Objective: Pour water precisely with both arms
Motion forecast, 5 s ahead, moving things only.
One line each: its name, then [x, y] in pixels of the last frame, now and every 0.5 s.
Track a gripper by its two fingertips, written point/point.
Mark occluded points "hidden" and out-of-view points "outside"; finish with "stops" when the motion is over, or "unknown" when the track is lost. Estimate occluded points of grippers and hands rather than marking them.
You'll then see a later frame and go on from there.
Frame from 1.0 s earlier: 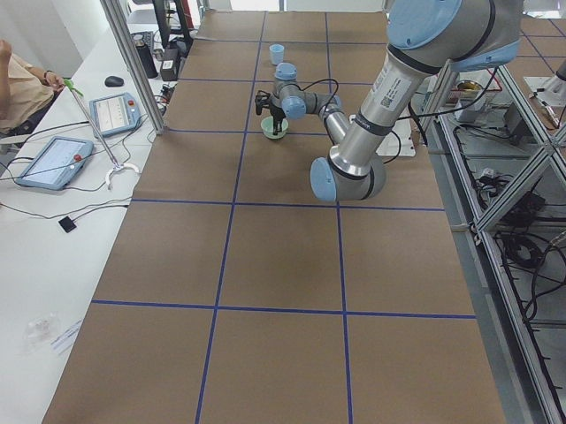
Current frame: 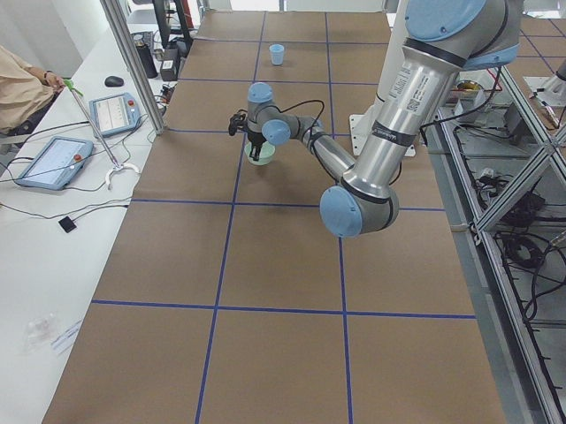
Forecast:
light green bowl: [260, 153] [262, 188] [264, 224] [264, 239] [264, 242] [264, 242] [264, 242] hidden hidden hidden hidden
robot's left gripper: [255, 163]/[255, 163] [250, 207]/[250, 206] [255, 236]/[255, 236] [252, 249]/[256, 243] [232, 261]/[245, 239] [211, 284]/[227, 258] [210, 300]/[227, 272] [214, 306]/[231, 277] [222, 314]/[237, 284] [227, 317]/[242, 287] [228, 317]/[243, 286]

